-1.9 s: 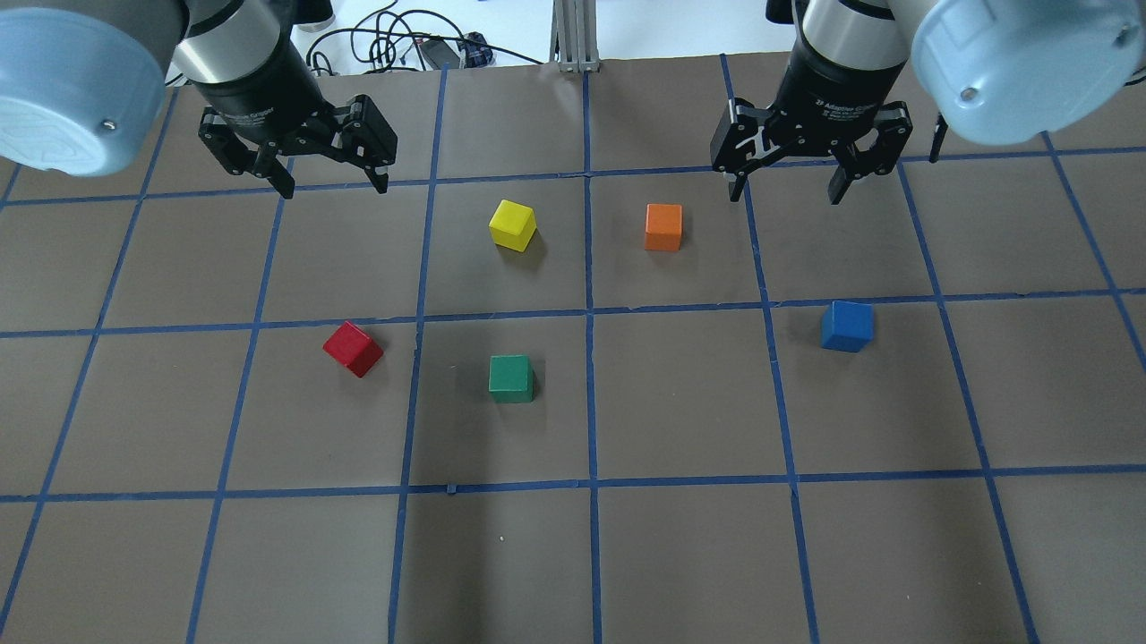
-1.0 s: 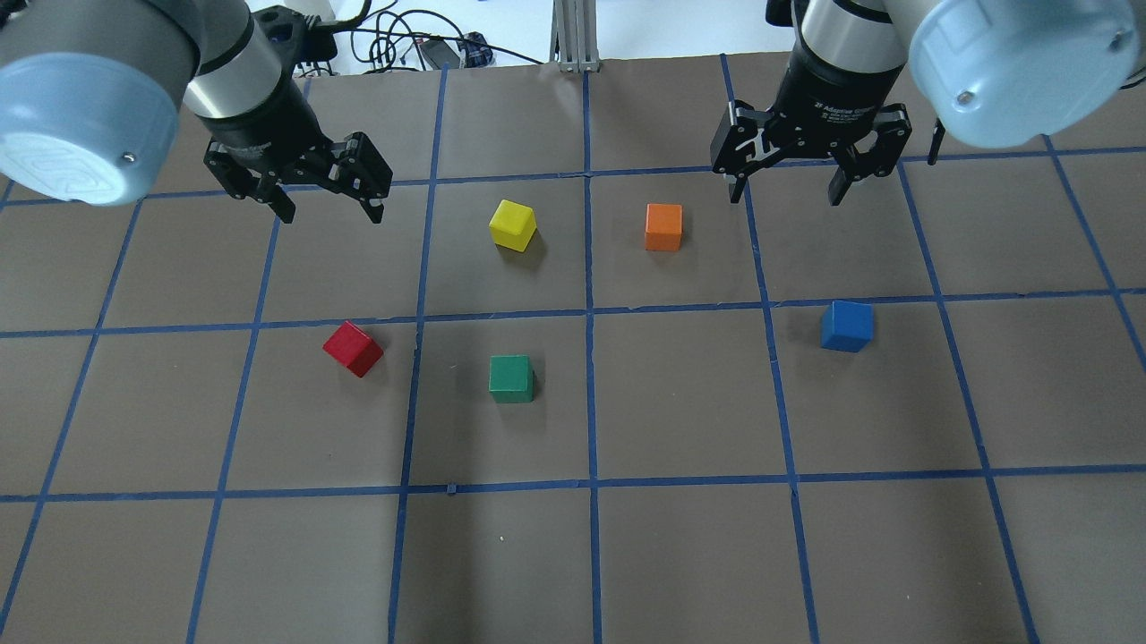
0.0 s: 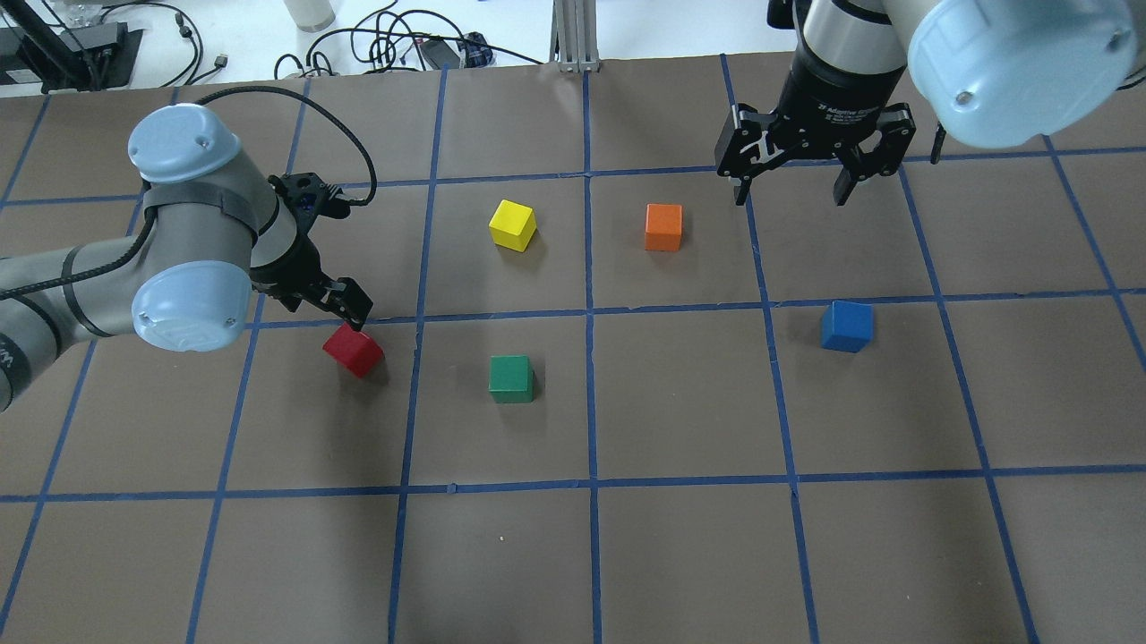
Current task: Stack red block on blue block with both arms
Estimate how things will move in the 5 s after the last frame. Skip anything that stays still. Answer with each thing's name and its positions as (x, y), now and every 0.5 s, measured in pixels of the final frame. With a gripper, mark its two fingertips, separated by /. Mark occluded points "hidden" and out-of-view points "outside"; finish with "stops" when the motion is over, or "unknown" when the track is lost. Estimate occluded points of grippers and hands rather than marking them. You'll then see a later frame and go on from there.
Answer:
red block: (353, 349) (353, 349) (352, 347) (346, 331) (387, 287) (429, 243) (511, 259) (573, 311) (612, 336) (623, 340) (625, 340)
robot's left gripper: (299, 306)/(359, 323) (314, 326)/(365, 350) (323, 335)/(370, 358) (332, 324)/(361, 339) (329, 272)/(363, 283) (401, 234)/(440, 238) (494, 259)/(533, 260) (555, 312)/(593, 312) (595, 339)/(633, 337) (603, 339)/(644, 337) (575, 308)/(641, 303)

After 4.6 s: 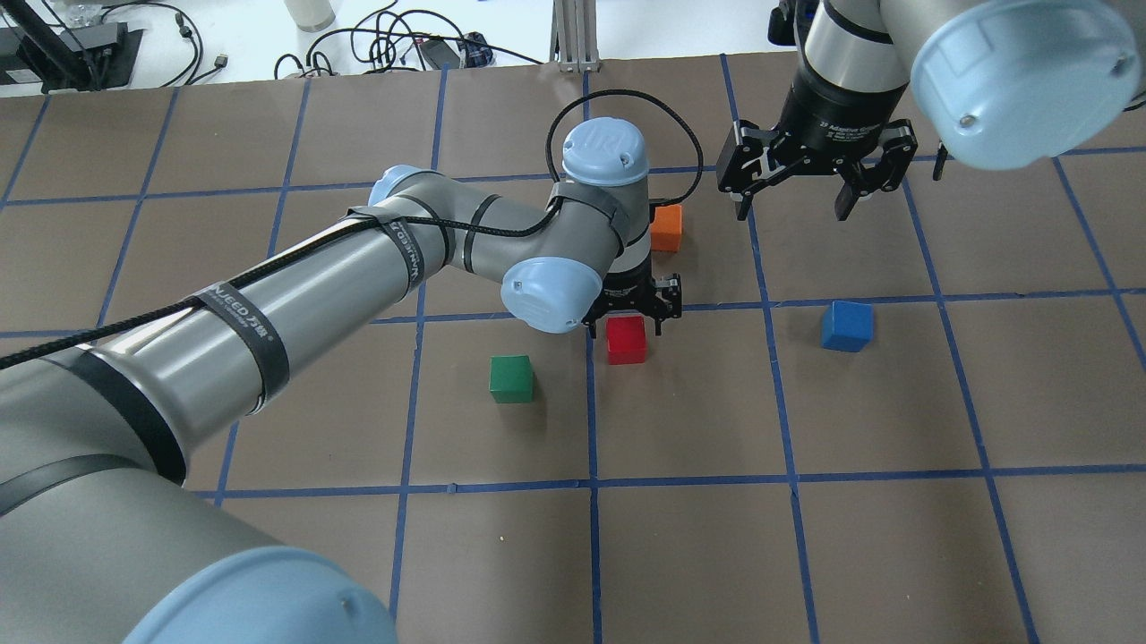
red block: (625, 340) (625, 340) (625, 340) (625, 340) (625, 340) (625, 340) (625, 340) (630, 336) (671, 310) (779, 280) (850, 278)
robot's left gripper: (597, 333)/(651, 330) (555, 291)/(622, 285) (442, 243)/(515, 237) (352, 233)/(432, 230) (325, 239)/(407, 240) (321, 247)/(404, 247) (322, 249)/(404, 250) (323, 250)/(405, 251) (323, 249)/(406, 250) (320, 244)/(402, 245) (313, 227)/(397, 228)
robot's right gripper: (745, 212)/(836, 213) (739, 217)/(829, 219) (699, 249)/(785, 252) (657, 287)/(734, 292) (608, 320)/(678, 324) (592, 329)/(659, 333) (590, 333)/(653, 337) (613, 335)/(651, 335) (652, 307)/(692, 308) (766, 269)/(810, 269) (829, 275)/(873, 273)

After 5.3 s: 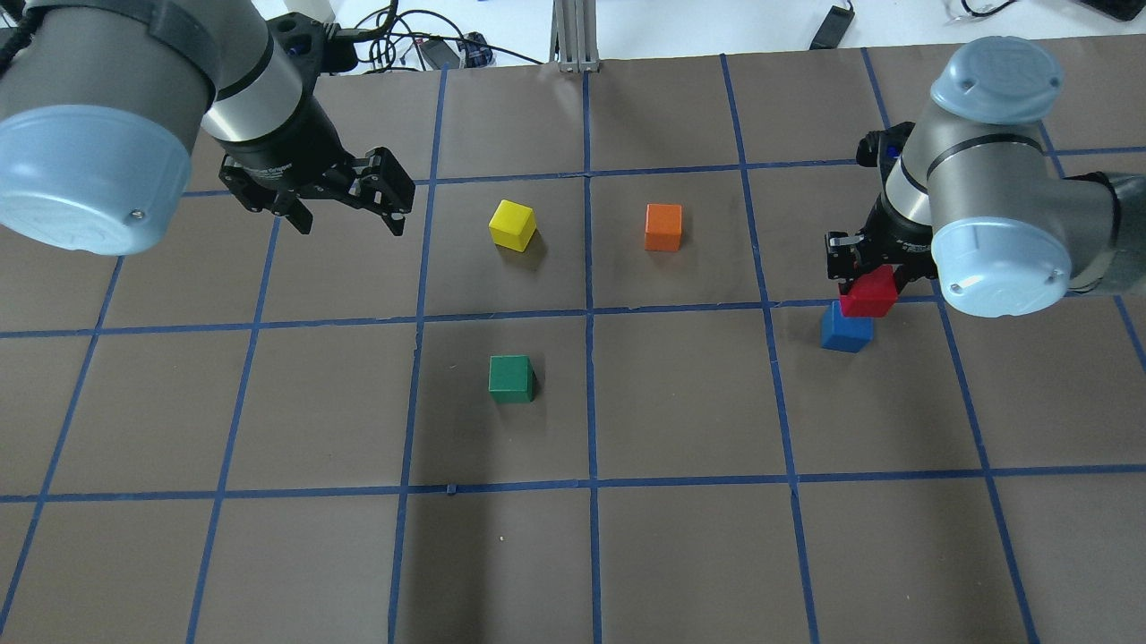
robot's right gripper: (847, 285)/(892, 286) (851, 289)/(895, 293) (846, 299)/(889, 304) (845, 303)/(887, 307) (844, 304)/(887, 308) (844, 302)/(886, 306) (841, 301)/(887, 305) (838, 268)/(911, 274) (829, 228)/(912, 229) (822, 196)/(917, 196) (774, 207)/(867, 208)

